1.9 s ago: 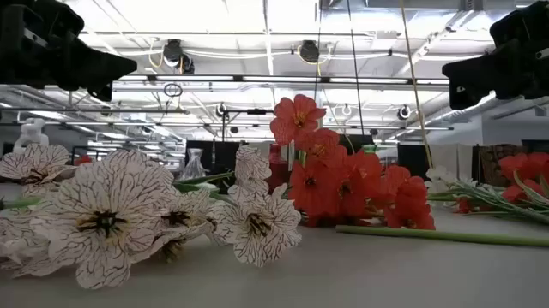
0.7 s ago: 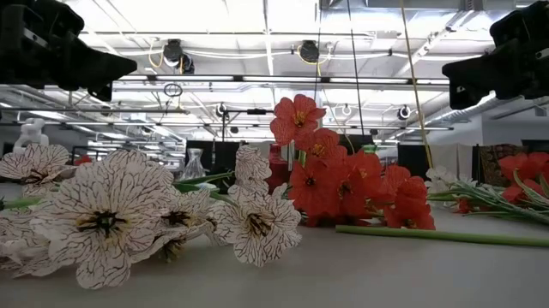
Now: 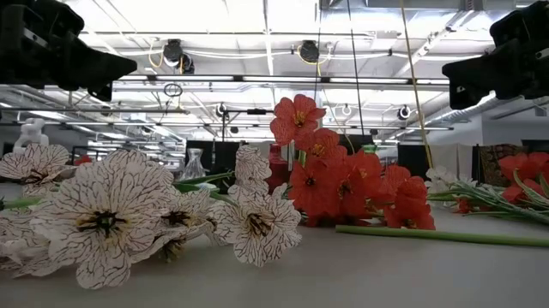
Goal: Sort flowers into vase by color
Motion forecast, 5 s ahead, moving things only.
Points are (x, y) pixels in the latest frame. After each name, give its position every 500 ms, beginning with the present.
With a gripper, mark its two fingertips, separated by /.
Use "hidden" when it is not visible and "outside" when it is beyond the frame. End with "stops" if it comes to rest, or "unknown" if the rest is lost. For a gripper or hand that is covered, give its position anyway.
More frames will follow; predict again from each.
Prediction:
robot's left gripper: (134, 68)/(134, 68) (134, 68)/(134, 68) (134, 68)/(134, 68) (134, 68)/(134, 68) (134, 68)/(134, 68) (135, 68)/(135, 68) (136, 45)/(135, 45) outside outside (189, 63)/(189, 62) (195, 70)/(196, 69)
robot's right gripper: (443, 71)/(443, 71) (443, 71)/(443, 71) (443, 70)/(443, 70) (444, 68)/(444, 68) outside outside (316, 33)/(316, 33) (316, 87)/(316, 87) (312, 99)/(312, 99) (310, 88)/(310, 88) (325, 58)/(325, 58)

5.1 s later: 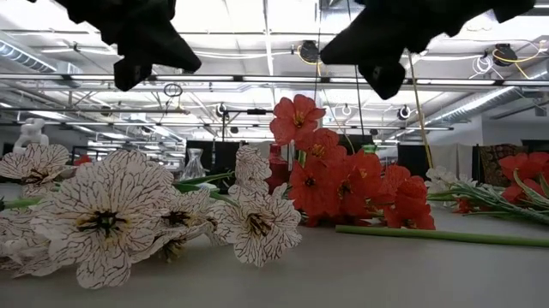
white tulip with green leaves: (196, 189) (196, 189) (196, 189) (196, 189) (196, 189) (196, 189) (196, 189) (196, 189) (196, 189) (197, 186) (202, 145)
robot's left gripper: (200, 68)/(200, 67) (197, 95)/(197, 94) (200, 106)/(201, 106) (185, 119)/(185, 119) (215, 101)/(216, 101) (196, 146)/(201, 143) (174, 165)/(187, 159) (167, 199)/(181, 197) (165, 210)/(176, 209) (172, 209)/(172, 208) (201, 131)/(201, 131)
robot's right gripper: (319, 60)/(319, 60) (318, 69)/(318, 69) (300, 9)/(300, 9) (326, 77)/(326, 77) (320, 91)/(320, 91) (298, 46)/(298, 46) (286, 16)/(286, 16) (292, 37)/(292, 37) (298, 49)/(298, 49) (297, 47)/(297, 47) (299, 43)/(299, 43)

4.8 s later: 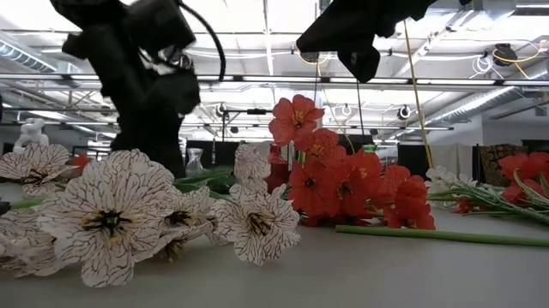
white tulip with green leaves: (199, 182) (208, 89) (212, 10) (207, 4) (208, 2) (229, 3) (247, 4) (251, 4) (290, 13) (337, 25) (373, 37)
robot's left gripper: (183, 175)/(183, 175) (213, 73)/(213, 73) outside outside outside outside outside outside outside (247, 21)/(244, 0) (249, 46)/(248, 32)
robot's right gripper: (298, 46)/(298, 46) (300, 43)/(300, 43) (299, 38)/(299, 38) (282, 10)/(282, 10) outside outside outside outside outside (369, 1)/(369, 1) (370, 50)/(370, 50)

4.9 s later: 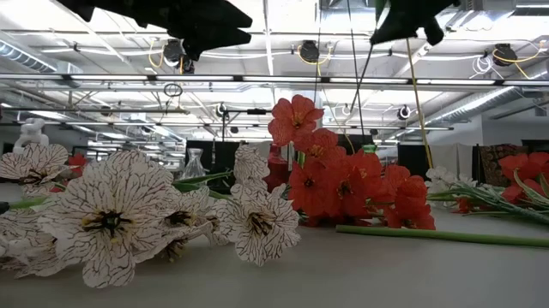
white tulip with green leaves: (374, 34) (367, 50) (360, 63) (354, 73) (353, 83) (350, 99) (354, 112) (360, 115) stops
robot's left gripper: (251, 38)/(251, 23) (238, 70)/(237, 58) (237, 71)/(236, 59) (237, 71)/(236, 59) (237, 71)/(236, 59) (235, 75)/(233, 64) (235, 75)/(233, 64) (233, 79)/(230, 67) (232, 79)/(230, 67) (170, 115)/(168, 101) (163, 116)/(163, 104)
robot's right gripper: (371, 43)/(371, 43) (369, 51)/(369, 51) (359, 81)/(359, 81) (359, 81)/(359, 81) (356, 89)/(356, 89) (355, 106)/(355, 106) (370, 113)/(377, 111) (386, 69)/(401, 70) (389, 14)/(398, 28) (420, 7)/(422, 25) (443, 32)/(437, 47)

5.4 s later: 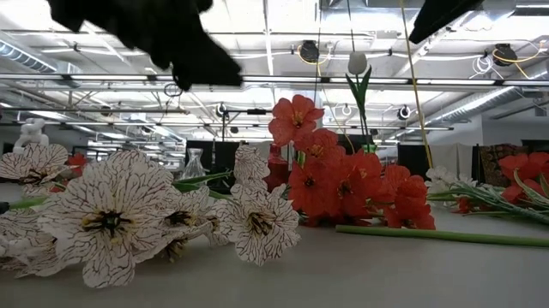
white tulip with green leaves: hidden hidden hidden hidden (273, 169) (202, 14) hidden hidden hidden hidden hidden
robot's left gripper: (244, 87)/(243, 75) (283, 160)/(284, 165) (295, 189)/(292, 198) (294, 199)/(293, 203) (267, 170)/(267, 170) (210, 20)/(209, 20) outside outside outside outside outside
robot's right gripper: (416, 32)/(411, 44) (403, 35)/(400, 46) (403, 34)/(400, 46) (397, 28)/(396, 42) (389, 27)/(390, 39) (362, 6)/(368, 19) outside outside outside outside outside

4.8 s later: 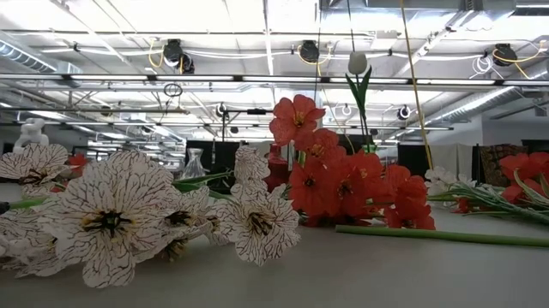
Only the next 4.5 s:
white tulip with green leaves: hidden hidden hidden (383, 2) (364, 40) (364, 88) (364, 101) (361, 112) (359, 116) (359, 116)
robot's left gripper: outside outside outside outside (262, 28)/(269, 15) (262, 37)/(268, 25) (261, 39)/(267, 27) (262, 38)/(266, 26) outside (483, 30)/outside
robot's right gripper: outside outside outside outside (354, 49)/(354, 49) (356, 83)/(357, 83) (358, 92)/(359, 92) (365, 92)/(373, 96) (393, 7)/(400, 25) outside

